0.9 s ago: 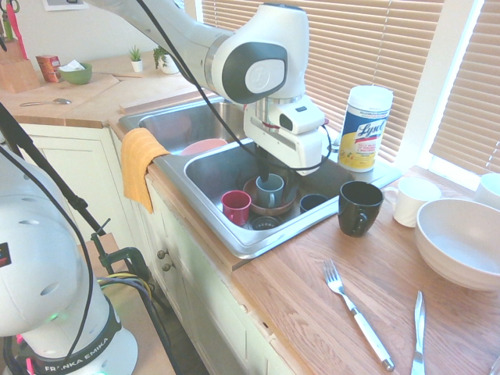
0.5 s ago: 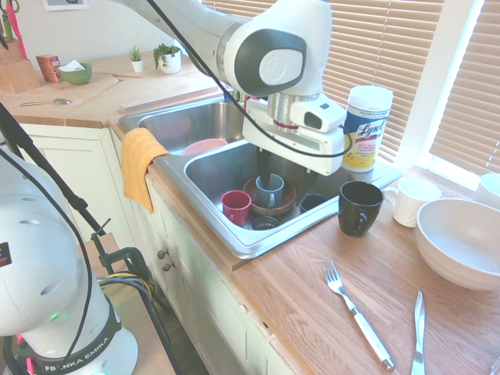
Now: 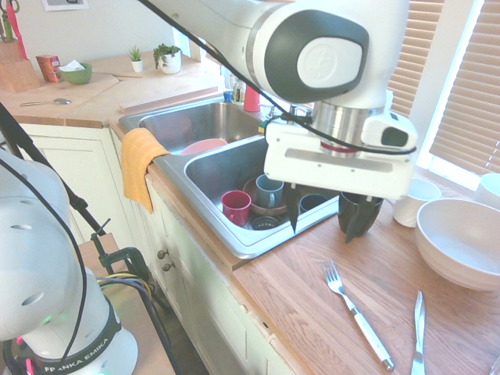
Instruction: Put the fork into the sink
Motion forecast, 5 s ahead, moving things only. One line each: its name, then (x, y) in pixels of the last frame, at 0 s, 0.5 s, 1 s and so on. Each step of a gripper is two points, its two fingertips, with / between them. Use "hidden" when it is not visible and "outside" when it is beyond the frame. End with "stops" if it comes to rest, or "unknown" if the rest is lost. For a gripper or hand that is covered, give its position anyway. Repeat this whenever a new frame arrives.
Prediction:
white-handled fork: (359, 315) (359, 315) (359, 315) (359, 315) (359, 315) (360, 314) (363, 280) (360, 222) (330, 202) (301, 182) (291, 189)
gripper: (340, 228)/(294, 217) (380, 274)/(333, 278) (393, 302)/(345, 307) (390, 312)/(341, 316) (384, 321)/(350, 324) (371, 325)/(357, 325) (358, 310)/(356, 310) (355, 210)/(354, 210) (294, 149)/(294, 149) (288, 175)/(288, 175) (284, 195)/(283, 195)

